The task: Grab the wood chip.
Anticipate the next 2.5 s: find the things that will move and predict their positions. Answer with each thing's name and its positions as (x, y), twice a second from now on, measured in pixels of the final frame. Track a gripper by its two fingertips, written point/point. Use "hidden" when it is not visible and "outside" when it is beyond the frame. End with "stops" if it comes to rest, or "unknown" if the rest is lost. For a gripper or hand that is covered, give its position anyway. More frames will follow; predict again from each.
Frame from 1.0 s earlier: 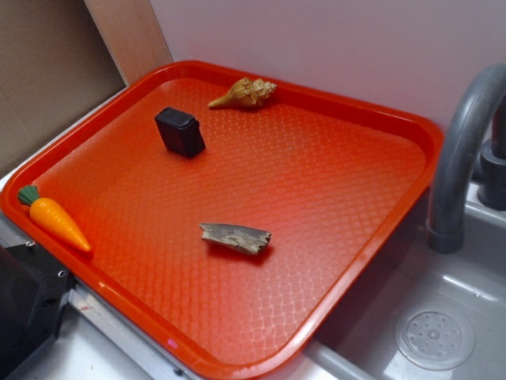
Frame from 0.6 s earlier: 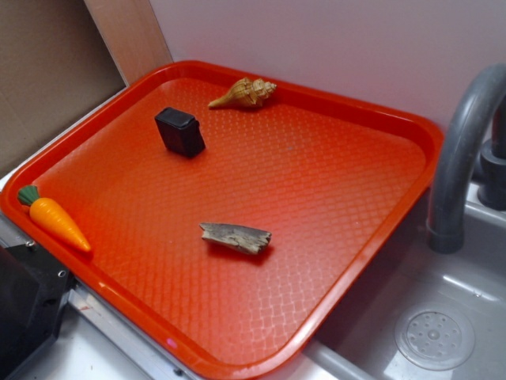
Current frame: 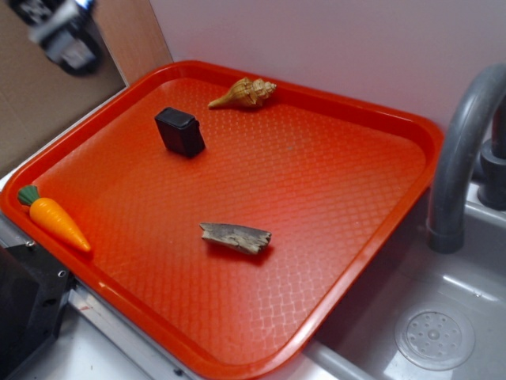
gray-brown wood chip: (236, 238) (236, 238) (236, 238) (236, 238) (236, 234) (225, 235)
robot's right gripper: (108, 16)/(112, 59) (233, 106)/(210, 155) (240, 180)/(215, 229) (250, 224)/(228, 278) (257, 233)/(243, 272) (236, 229)/(227, 262)

